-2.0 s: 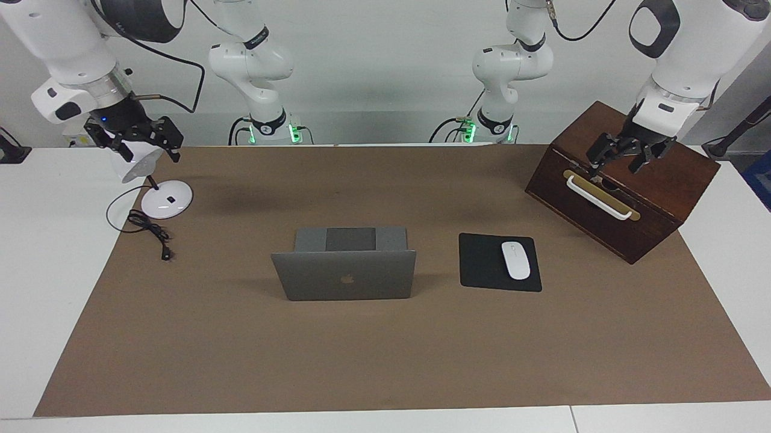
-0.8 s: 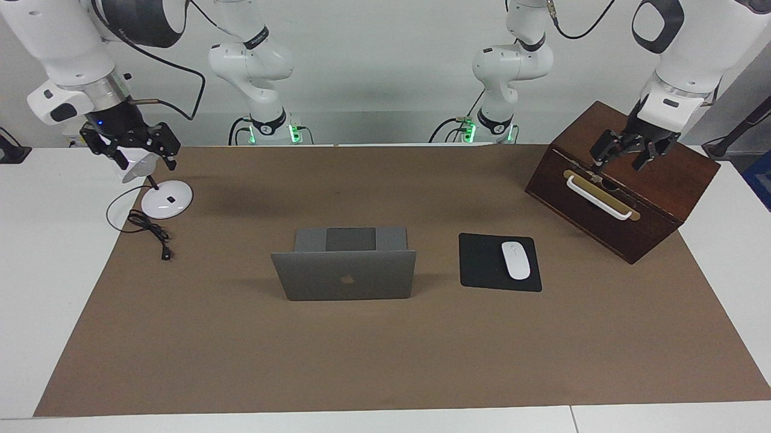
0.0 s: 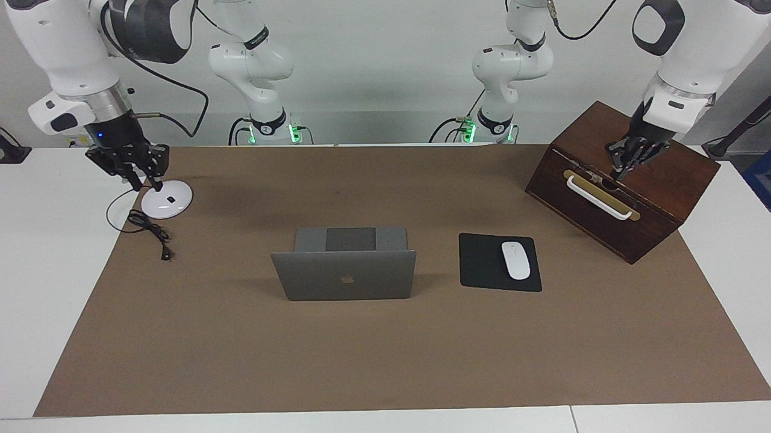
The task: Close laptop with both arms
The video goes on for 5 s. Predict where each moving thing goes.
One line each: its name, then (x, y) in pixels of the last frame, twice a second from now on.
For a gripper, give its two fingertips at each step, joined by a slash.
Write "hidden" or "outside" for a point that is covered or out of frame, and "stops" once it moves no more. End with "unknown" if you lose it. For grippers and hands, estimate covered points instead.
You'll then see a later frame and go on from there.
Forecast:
robot's left gripper: (616, 177)/(619, 176) (632, 187)/(632, 187) (619, 201)/(619, 201) (571, 205)/(571, 205) (522, 200)/(522, 200) (476, 200)/(476, 200) (443, 211)/(443, 211) (422, 215)/(423, 215) (407, 222)/(407, 222) (401, 232)/(401, 232) (400, 237)/(401, 237)
robot's right gripper: (139, 189)/(159, 189) (154, 196)/(155, 196) (163, 216)/(163, 216) (224, 233)/(225, 233) (321, 207)/(321, 206) (327, 205)/(328, 204) (321, 216)/(322, 216) (320, 223)/(320, 223) (343, 215)/(344, 215) (334, 226)/(335, 226) (331, 252)/(332, 252)

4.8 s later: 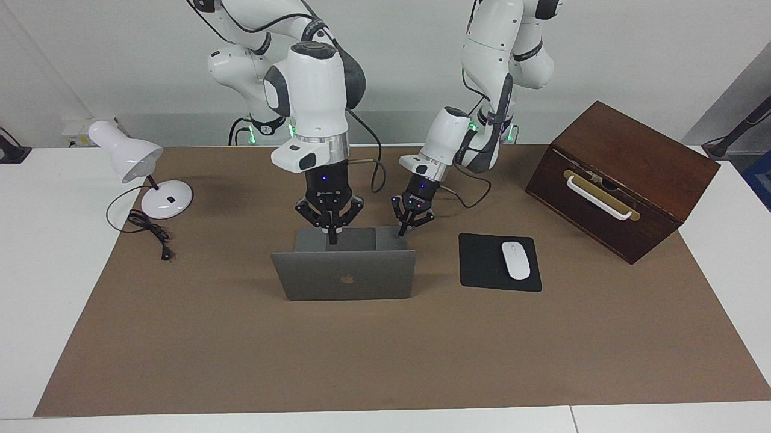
robot's right gripper: (333, 243)/(333, 243) (331, 260)/(332, 260) (324, 271)/(324, 271) (333, 274)/(333, 274) (344, 278)/(344, 277) (347, 279)/(347, 279) (346, 279)/(346, 279) (347, 266)/(348, 266) (347, 255)/(347, 255) (350, 248)/(351, 248) (351, 249)/(352, 249)

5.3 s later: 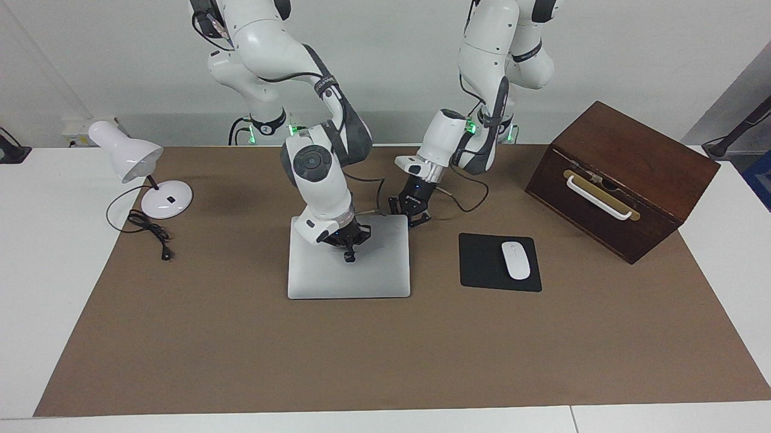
robot's left gripper: (397, 236)/(397, 237) (397, 236)/(397, 237) (397, 236)/(397, 237) (397, 236)/(397, 237) (399, 237)/(399, 238) (402, 239)/(402, 240) (404, 240)/(404, 241) (407, 238)/(407, 238) (409, 231)/(410, 231) (413, 217)/(414, 218) (429, 197)/(430, 197)
robot's right gripper: (351, 250)/(352, 250) (351, 250)/(351, 250) (351, 249)/(351, 249) (334, 243)/(334, 243) (287, 232)/(287, 232) (223, 195)/(224, 195) (170, 165)/(170, 165) (165, 151)/(166, 151) (151, 151)/(179, 154) (141, 147)/(183, 151) (141, 148)/(184, 151)

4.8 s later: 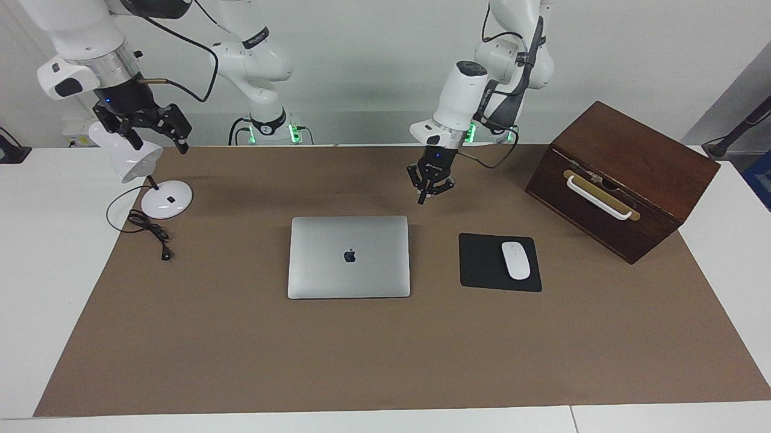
robot's left gripper: (420, 204)/(421, 204) (459, 176)/(459, 177) (504, 160)/(504, 160) (559, 149)/(559, 149) (594, 143)/(595, 143) (600, 144)/(622, 145) (600, 154)/(638, 155) (606, 170)/(643, 170) (610, 171)/(647, 169) (602, 169)/(639, 167) (601, 166)/(639, 165)
robot's right gripper: (141, 147)/(183, 151) (141, 151)/(183, 154) (142, 153)/(184, 157) (145, 154)/(188, 157) (140, 161)/(183, 163) stops

